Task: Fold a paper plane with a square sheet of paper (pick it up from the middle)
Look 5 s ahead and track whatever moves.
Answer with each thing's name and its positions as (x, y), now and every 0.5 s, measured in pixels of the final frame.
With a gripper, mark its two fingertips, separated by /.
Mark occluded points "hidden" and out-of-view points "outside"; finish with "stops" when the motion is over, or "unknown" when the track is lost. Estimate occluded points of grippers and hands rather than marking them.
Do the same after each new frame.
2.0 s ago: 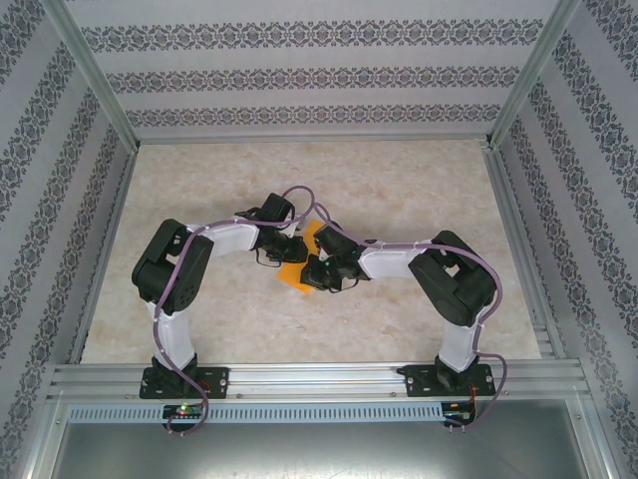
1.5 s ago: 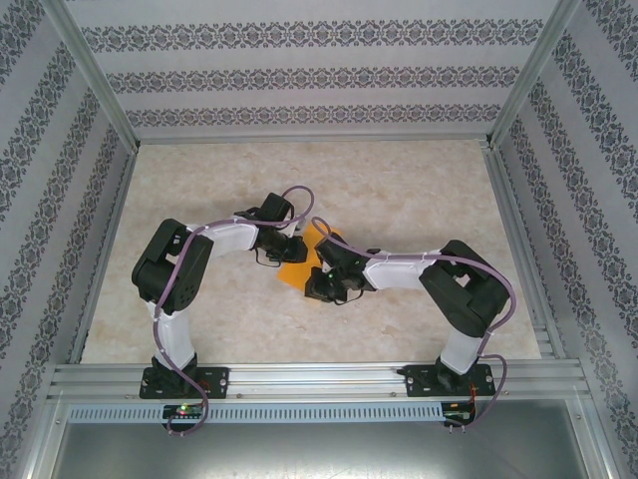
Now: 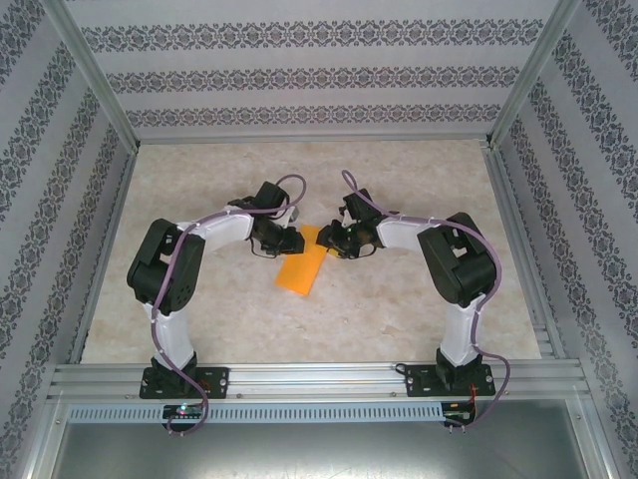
orange paper sheet: (303, 258) (300, 256) (296, 253) (293, 250) (289, 247) (289, 248) (298, 255) (310, 262) (320, 268) stops
robot's left gripper: (293, 252)/(301, 252) (289, 249)/(298, 249) (267, 245)/(285, 243) (257, 267)/(278, 260) (260, 264)/(274, 257) (268, 263)/(269, 263) (279, 273)/(279, 273) (287, 275)/(288, 275) (294, 279)/(294, 279) (301, 280)/(302, 280) (313, 273)/(314, 273)
robot's right gripper: (318, 244)/(326, 250) (310, 244)/(316, 248) (302, 241)/(303, 242) (293, 235)/(294, 236) (294, 231)/(295, 231) (295, 233)/(296, 234) (300, 241)/(304, 245) (320, 244)/(333, 249) (337, 253)/(350, 257) (331, 268)/(336, 270) (332, 267)/(336, 268)

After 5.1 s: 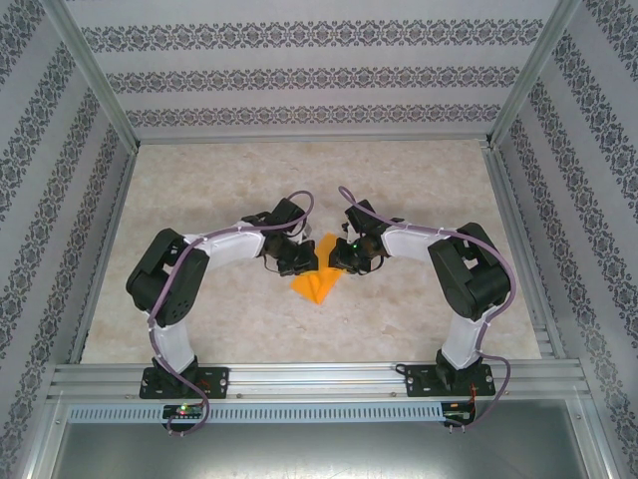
robot's left gripper: (316, 272)/(317, 271) (322, 272)/(323, 272) (324, 274)/(325, 274) (325, 276)/(326, 276) (329, 270)/(329, 270) (328, 273)/(328, 273) (328, 274)/(329, 274) (327, 274)/(337, 271) (327, 274)/(335, 272) (330, 272)/(337, 270) (332, 273)/(333, 273)

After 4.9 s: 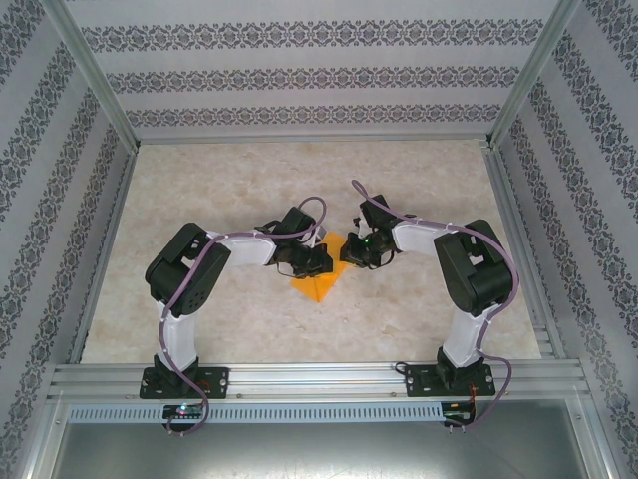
robot's left gripper: (332, 272)/(333, 272) (331, 273)/(332, 273) (330, 271)/(331, 271) (330, 271)/(331, 270) (331, 270)/(331, 270) (327, 255)/(327, 255) (318, 261)/(318, 261) (318, 264)/(318, 264) (322, 263)/(322, 263) stops
robot's right gripper: (342, 261)/(344, 262) (343, 263)/(345, 264) (333, 270)/(334, 271) (333, 271)/(333, 271) (334, 275)/(334, 276) (335, 275)/(336, 275) (335, 275)/(336, 275) (335, 275)/(336, 275) (328, 275)/(331, 276) (318, 287)/(320, 288) (320, 288)/(322, 288)

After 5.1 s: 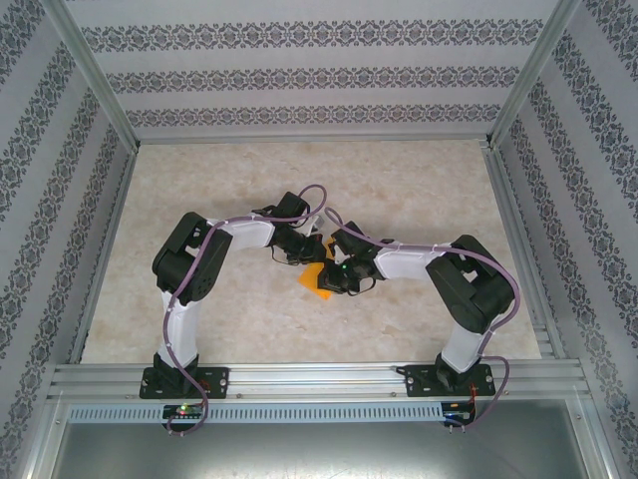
robot's left gripper: (325, 263)/(325, 263) (326, 264)/(326, 263) (327, 264)/(327, 264) (327, 264)/(327, 264) (327, 263)/(328, 263) (326, 262)/(327, 262) (322, 257)/(323, 257) (314, 247)/(315, 247) (325, 267)/(325, 267) stops
robot's right gripper: (320, 288)/(322, 289) (323, 292)/(324, 293) (327, 300)/(328, 301) (322, 278)/(322, 278) (326, 286)/(327, 286) (329, 287)/(330, 287) (329, 287)/(330, 288) (327, 292)/(328, 292) (326, 288)/(326, 288) (333, 286)/(333, 286) (347, 288)/(348, 289)

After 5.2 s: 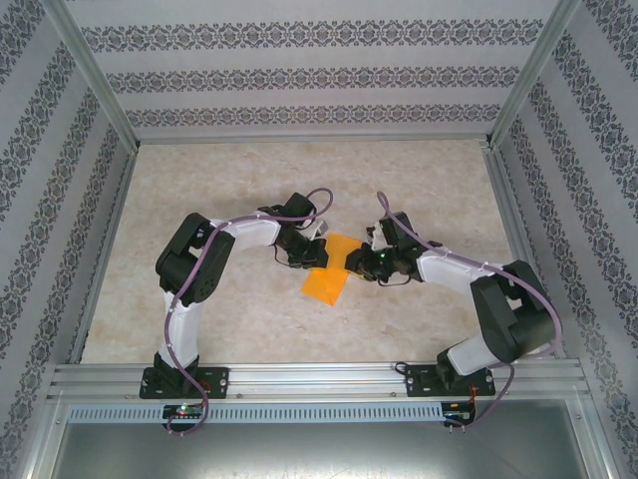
orange paper sheet: (332, 268) (330, 268) (329, 267) (328, 264) (327, 259) (325, 251) (322, 243) (321, 244) (323, 244) stops
robot's left gripper: (325, 268)/(326, 268) (324, 268)/(325, 268) (324, 263)/(326, 263) (308, 261)/(323, 260) (290, 256)/(312, 251) (298, 246)/(312, 233) (313, 245)/(323, 229) (322, 239)/(330, 224) (323, 245)/(327, 239) (324, 245)/(325, 244) (326, 239)/(326, 239)
robot's right gripper: (344, 268)/(348, 271) (339, 264)/(346, 267) (337, 267)/(344, 271) (327, 268)/(331, 270) (324, 268)/(325, 269) (323, 244)/(323, 244) (322, 235)/(322, 235) (327, 240)/(327, 240) (328, 241)/(328, 241) (328, 242)/(329, 243) (346, 239)/(352, 250)

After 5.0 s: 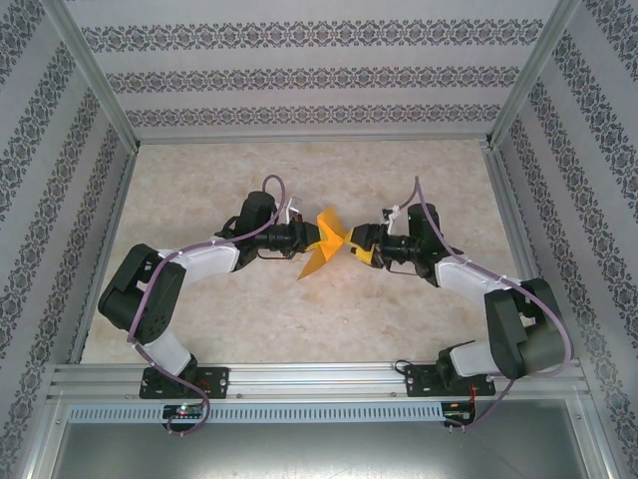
orange paper sheet: (326, 241) (331, 236) (333, 233) (338, 234) (347, 244) (357, 255) (357, 261) (343, 261) (332, 260) stops
robot's left gripper: (326, 239)/(326, 239) (330, 237)/(330, 237) (331, 234)/(331, 233) (329, 237)/(332, 233) (318, 238)/(329, 228) (302, 240)/(316, 230) (290, 264)/(305, 254) (274, 274)/(289, 264) (287, 258)/(300, 249) (314, 248)/(324, 244) (317, 255)/(326, 251)
robot's right gripper: (345, 239)/(351, 250) (334, 240)/(339, 255) (331, 244)/(334, 254) (336, 246)/(336, 248) (355, 247)/(356, 247) (389, 267)/(390, 267) (347, 276)/(353, 273) (310, 279)/(321, 276) (327, 257)/(341, 258) (347, 277)/(361, 280) (344, 278)/(351, 279)

